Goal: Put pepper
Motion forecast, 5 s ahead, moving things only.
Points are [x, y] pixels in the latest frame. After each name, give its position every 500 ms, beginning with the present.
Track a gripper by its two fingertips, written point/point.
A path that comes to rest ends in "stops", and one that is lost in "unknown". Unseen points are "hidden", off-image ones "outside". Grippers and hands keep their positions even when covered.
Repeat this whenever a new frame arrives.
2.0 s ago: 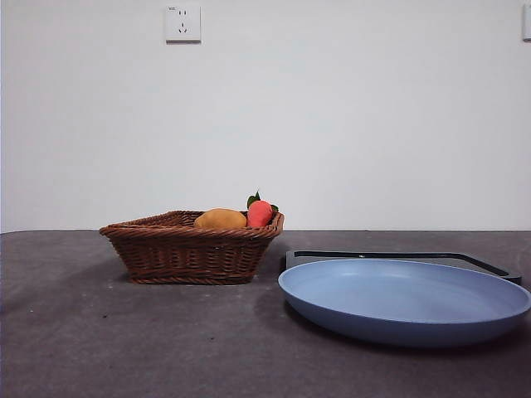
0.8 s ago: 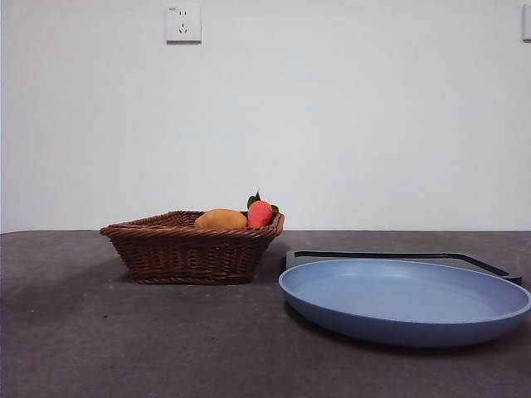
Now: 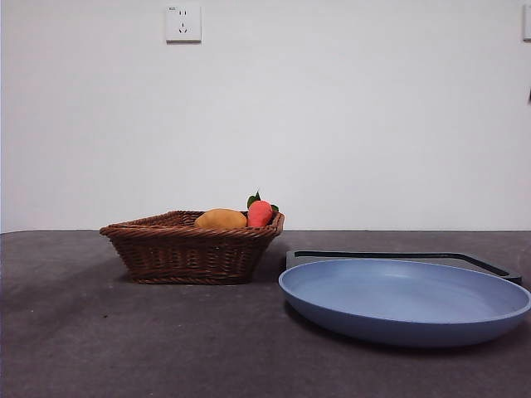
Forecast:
blue plate: [405, 302] [405, 302] [405, 302] [401, 294] [444, 120] [465, 62] [476, 44] [477, 45] [477, 46] [467, 57] [402, 144]
green pepper: hidden hidden hidden hidden hidden hidden hidden hidden hidden [198, 213] [234, 90]
left gripper: outside outside outside outside [86, 70]/[138, 36] [162, 169]/[212, 155] [191, 228]/[239, 223] [184, 250]/[234, 245] [184, 254]/[211, 250] [195, 215]/[220, 219] [226, 92]/[259, 98]
right gripper: outside [483, 244]/[529, 243] [471, 295]/[502, 300] [483, 276]/[498, 282] outside outside outside outside outside outside [487, 135]/[502, 142]

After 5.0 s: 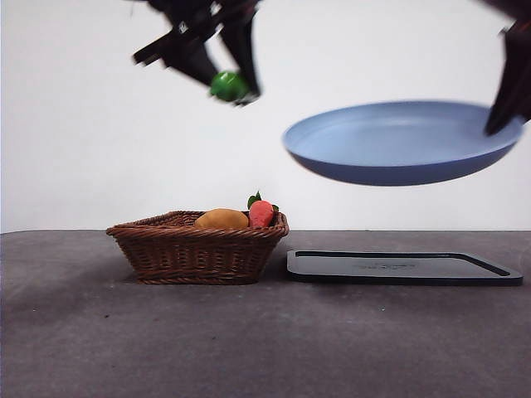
blue plate: [402, 143] [385, 173] [380, 186] [385, 189] [408, 220] [402, 248] [402, 253] stops
green pepper: [231, 87] [325, 149] [358, 173] [353, 173] [382, 209] [384, 241] [385, 247] stops
left gripper: [222, 90]/[256, 95] [316, 152]/[352, 162] [348, 177]/[392, 189] [352, 135]/[391, 130] outside outside outside outside outside outside outside
right gripper: [488, 133]/[503, 141] [469, 168]/[480, 174] [468, 181]/[477, 188] [477, 181]/[484, 195] [489, 218]/[494, 230] [474, 247]/[478, 258] [472, 251]/[476, 262] outside outside outside outside

